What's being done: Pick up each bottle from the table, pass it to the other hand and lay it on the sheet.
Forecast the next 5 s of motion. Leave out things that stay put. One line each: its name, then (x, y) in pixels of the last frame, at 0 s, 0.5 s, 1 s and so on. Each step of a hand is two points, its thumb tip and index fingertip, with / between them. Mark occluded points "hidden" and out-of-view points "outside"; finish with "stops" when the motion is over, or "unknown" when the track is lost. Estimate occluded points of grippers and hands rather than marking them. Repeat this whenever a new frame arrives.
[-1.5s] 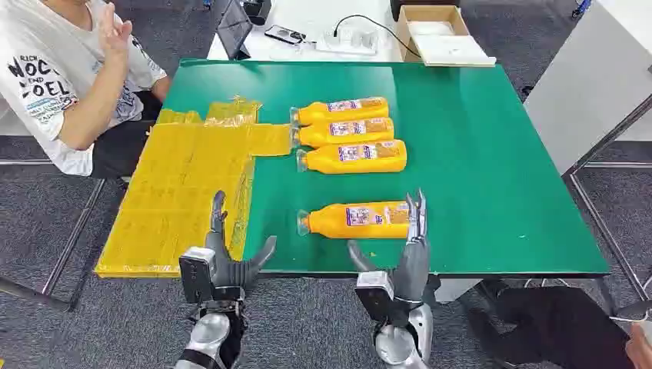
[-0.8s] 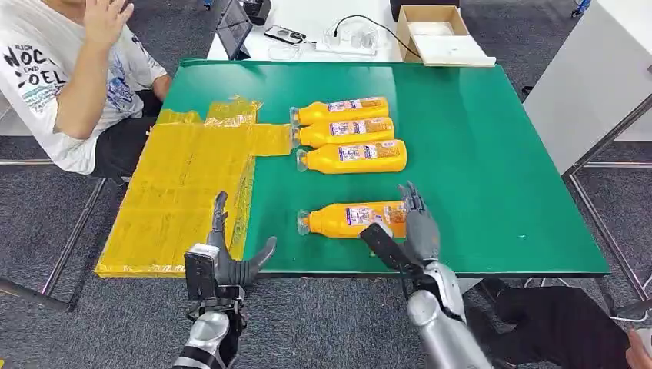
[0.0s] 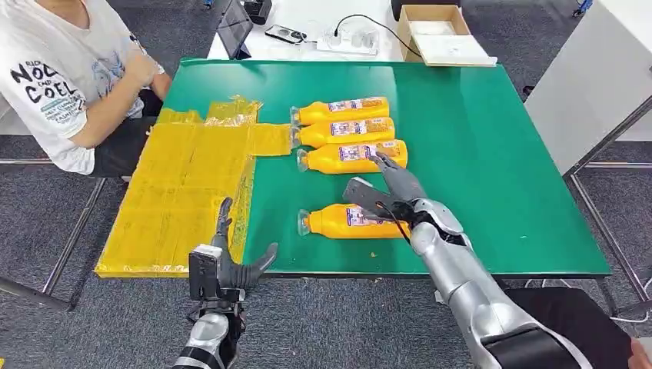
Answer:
orange bottle: (364, 220) (364, 220) (364, 220) (364, 220) (365, 215) (351, 213) (339, 214) (383, 138) (379, 146) (323, 189) (267, 232)
orange bottle: (354, 157) (354, 157) (354, 157) (354, 157) (354, 157) (354, 157) (354, 157) (354, 157) (354, 157) (361, 192) (367, 226)
left robot hand: (275, 244)/(228, 199) (275, 244)/(228, 199) (275, 244)/(228, 199) (277, 246)/(232, 201) (279, 248)/(235, 204) (281, 250)/(238, 204) (282, 250)/(239, 206) (277, 244)/(232, 202) (286, 239)/(252, 196) (288, 238)/(258, 191) (290, 236)/(265, 186)
right robot hand: (359, 196)/(371, 155) (361, 214)/(364, 164) (364, 232)/(358, 172) (383, 244)/(375, 190) (394, 245)/(387, 193) (384, 237)/(373, 199) (371, 237)/(365, 199) (388, 192)/(424, 146) (385, 202)/(424, 154) (341, 238)/(361, 186) (296, 273)/(298, 217)
human hand (seated person's right) on the left: (149, 61)/(138, 44) (156, 83)/(153, 78) (163, 105)/(169, 113) (163, 98)/(169, 106) (165, 93)/(169, 102) (165, 95)/(169, 104) (165, 96)/(169, 104) (166, 91)/(170, 100) (220, 93)/(232, 77) (260, 156)/(274, 146) (301, 219)/(315, 215)

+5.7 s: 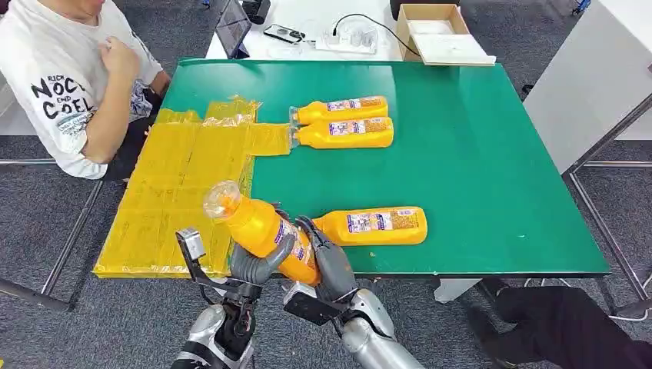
orange bottle: (267, 234) (240, 216) (213, 197) (191, 192) (178, 209) (186, 209) (186, 209) (186, 209) (186, 209) (184, 202) (192, 161)
orange bottle: (367, 226) (367, 226) (367, 226) (367, 226) (367, 226) (367, 226) (367, 226) (367, 226) (367, 226) (366, 216) (372, 194)
left robot hand: (291, 236)/(273, 204) (265, 225)/(250, 186) (238, 214)/(226, 169) (221, 210)/(207, 166) (219, 217)/(196, 188) (226, 225)/(215, 174) (208, 209)/(174, 170) (191, 193)/(132, 165) (204, 197)/(149, 158) (218, 200)/(167, 159) (246, 208)/(203, 163)
right robot hand: (291, 279)/(300, 219) (315, 261)/(325, 199) (339, 243)/(351, 178) (359, 231)/(373, 163) (372, 227)/(387, 156) (361, 230)/(371, 160) (359, 232)/(370, 179) (358, 234)/(369, 198) (369, 247)/(374, 197) (385, 240)/(381, 198) (387, 225)/(397, 185)
human hand (seated person's right) on the left: (101, 46)/(110, 39) (118, 82)/(125, 82) (135, 117)/(140, 126) (145, 142)/(147, 155) (144, 149)/(144, 161) (139, 166)/(142, 177) (135, 167)/(139, 179) (131, 168)/(137, 181) (131, 179)/(137, 189) (133, 176)/(139, 187) (137, 168)/(141, 179)
middle human hand (seated person's left): outside outside outside outside outside outside outside outside (140, 126)/(146, 137) (148, 187)/(160, 194) (153, 153)/(164, 159)
human hand on the right: outside outside outside (545, 305)/(515, 299) (555, 301)/(511, 296) (585, 307)/(536, 299) (588, 305)/(547, 297) (592, 304)/(558, 295) (594, 306)/(560, 297) (613, 308)/(577, 298) outside

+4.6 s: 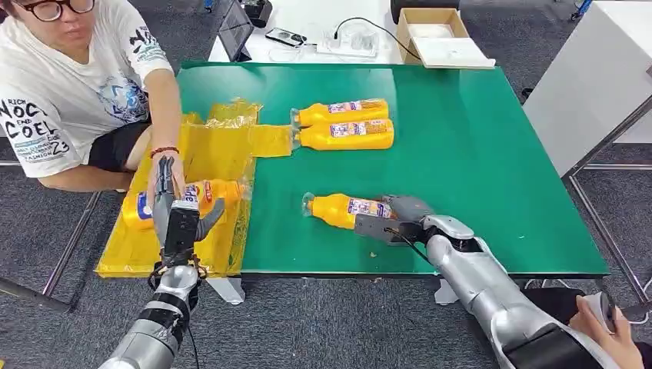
orange bottle: (183, 201) (194, 151) (204, 101) stops
orange bottle: (366, 213) (373, 190) (381, 166) (338, 187) (294, 196) (263, 214) (254, 219) (244, 224) (253, 219) (225, 184) (199, 193)
orange bottle: (344, 133) (344, 133) (344, 133) (344, 133) (344, 133) (348, 144) (357, 174) (367, 204) (365, 221) stops
left robot hand: (221, 201)/(170, 159) (252, 209)/(211, 165) (283, 218)/(253, 170) (302, 237)/(283, 177) (307, 238)/(279, 182) (303, 231)/(275, 178) (290, 234)/(266, 188) (277, 236)/(257, 199) (289, 232)/(263, 194) (252, 196)/(209, 162) (223, 204)/(194, 171)
right robot hand: (388, 237)/(382, 199) (386, 222)/(400, 181) (384, 206)/(419, 163) (349, 227)/(373, 178) (317, 239)/(329, 184) (285, 261)/(291, 202) (278, 264)/(279, 204) (271, 267)/(268, 206) (277, 265)/(273, 199) (285, 244)/(304, 183) (312, 234)/(332, 169)
human hand (seated person's right) on the left: (133, 175)/(140, 186) (138, 167)/(142, 177) (142, 158)/(144, 169) (130, 67)/(139, 70) (127, 41)/(141, 42) (154, 66)/(168, 62) (233, 138)/(243, 126) (312, 211)/(318, 190) (303, 209)/(315, 197) (165, 91)/(174, 94) (144, 84)/(151, 94)
middle human hand (seated person's left): (150, 202)/(163, 208) (154, 140)/(165, 146) (158, 78)/(166, 85) (158, 83)/(165, 89) (163, 88)/(171, 94) (163, 88)/(171, 94) outside outside outside outside outside
human hand on the right: (617, 309)/(581, 298) outside outside outside outside outside outside outside (646, 321)/(617, 333) (604, 315)/(569, 310) (558, 312)/(528, 304)

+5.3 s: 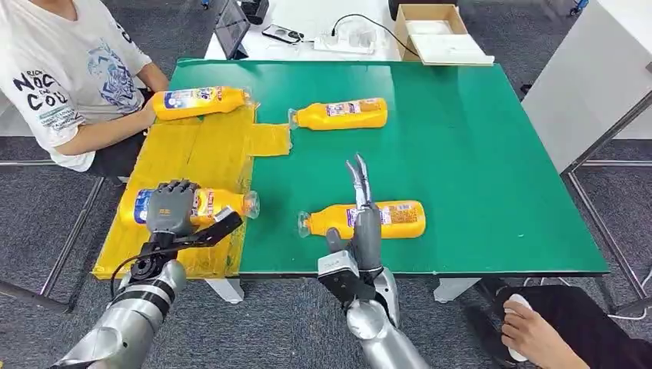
orange bottle: (185, 206) (185, 210) (189, 209) (196, 208) (195, 204) (190, 176) (201, 128) stops
orange bottle: (365, 220) (365, 220) (365, 221) (368, 222) (367, 222) (367, 222) (369, 221) (375, 221) (358, 216) (361, 201) (379, 177)
left robot hand: (208, 216)/(194, 182) (207, 219)/(194, 188) (212, 219)/(201, 185) (227, 215)/(215, 174) (210, 196)/(207, 170) (218, 197)/(181, 163) (234, 196)/(185, 152) (240, 195)/(189, 147) (249, 202)/(201, 153) (262, 215)/(222, 171) (268, 222)/(232, 184)
right robot hand: (331, 230)/(347, 162) (346, 228)/(364, 158) (342, 225)/(360, 160) (330, 218)/(343, 171) (358, 218)/(372, 177) (367, 233)/(373, 185) (398, 246)/(388, 195) (416, 247)/(405, 203) (397, 241)/(392, 200) (387, 235)/(401, 193) (385, 221)/(419, 177)
human hand (seated person's right) on the left: (154, 101)/(159, 113) (155, 100)/(160, 113) (159, 103)/(163, 116) (162, 118)/(164, 131) (154, 169)/(148, 182) (147, 156)/(144, 172) (151, 121)/(158, 138) (140, 103)/(151, 114) (150, 122)/(154, 138) (151, 118)/(154, 134) (150, 117)/(154, 133)
human hand on the right: (531, 311)/(506, 304) (559, 306)/(520, 304) (574, 310)/(533, 308) (578, 312)/(538, 307) (586, 304)/(551, 292) (619, 309)/(582, 294) (631, 311)/(593, 297) (628, 310)/(592, 296) (636, 314)/(598, 301) (643, 329)/(604, 316) outside

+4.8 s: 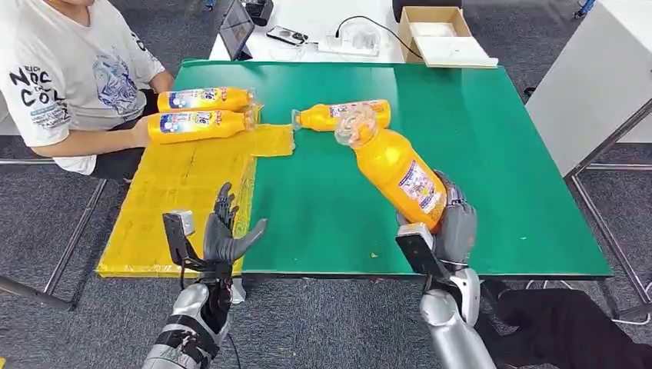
orange bottle: (395, 171) (354, 185) (312, 199) (271, 213) (255, 230) (254, 230) (252, 218) (235, 192) (202, 198) (169, 204) (183, 206)
orange bottle: (343, 115) (343, 115) (343, 115) (343, 115) (343, 115) (343, 115) (346, 126) (358, 173) (359, 197) (361, 221) (363, 222)
left robot hand: (264, 220)/(228, 183) (274, 226)/(238, 186) (284, 231)/(249, 188) (294, 236)/(259, 191) (284, 237)/(258, 186) (282, 236)/(263, 192) (282, 221)/(260, 191) (269, 195)/(233, 167) (236, 204)/(211, 173) (202, 212)/(189, 179) (217, 220)/(201, 178)
right robot hand: (399, 215)/(436, 171) (364, 231)/(393, 184) (329, 247)/(350, 198) (293, 263)/(308, 211) (285, 275)/(291, 222) (285, 275)/(291, 221) (280, 269)/(294, 206) (274, 252)/(298, 193) (319, 238)/(344, 173) (364, 223)/(390, 153) (365, 222)/(391, 155)
human hand (seated person's right) on the left: (150, 117)/(154, 134) (150, 117)/(154, 133) (150, 117)/(154, 133) (151, 116)/(154, 133) (151, 116)/(154, 133) (156, 71)/(167, 75) (298, 137)/(311, 118) (292, 178)/(296, 158) (198, 120)/(205, 109) (104, 62)/(115, 60) (137, 98)/(144, 104)
human hand on the right: outside outside outside outside outside (650, 328)/(643, 327) outside (613, 322)/(572, 312) (573, 319)/(540, 311) (534, 316)/(507, 310) (564, 315)/(525, 308)

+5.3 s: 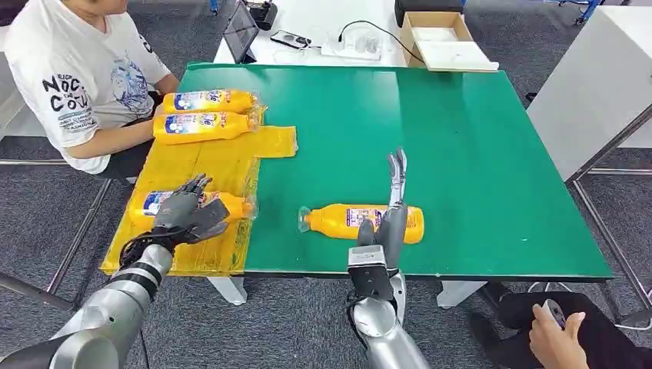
orange bottle: (192, 208) (190, 209) (188, 210) (188, 210) (191, 207) (197, 142) stops
orange bottle: (364, 222) (363, 222) (363, 221) (363, 213) (363, 213) (366, 208) (352, 191) (333, 192) (314, 197) (286, 203) (266, 207)
left robot hand: (226, 224)/(208, 177) (212, 209)/(178, 171) (188, 190)/(131, 164) (205, 196)/(144, 159) (210, 198)/(152, 158) (222, 199)/(166, 158) (251, 207)/(204, 161) (275, 215)/(233, 168) (298, 221)/(260, 176) (304, 223)/(275, 170) (301, 221)/(278, 161)
right robot hand: (366, 221)/(391, 156) (362, 218)/(381, 165) (357, 215)/(372, 176) (362, 226)/(374, 186) (363, 228)/(370, 187) (381, 229)/(377, 192) (370, 223)/(378, 182) (352, 227)/(364, 183) (333, 234)/(347, 186) (306, 244)/(318, 193) (286, 252)/(295, 198)
human hand (seated person's right) on the left: (157, 119)/(161, 130) (157, 116)/(160, 128) (156, 110)/(158, 123) (137, 113)/(142, 124) (143, 178)/(142, 192) (147, 136)/(156, 154) (148, 125)/(151, 142) (149, 123)/(149, 140) stops
human hand on the right: (582, 314)/(536, 307) (591, 312)/(550, 302) (605, 314)/(569, 304) (610, 315)/(574, 304) (620, 315)/(584, 304) (639, 319)/(599, 307) outside outside outside outside outside

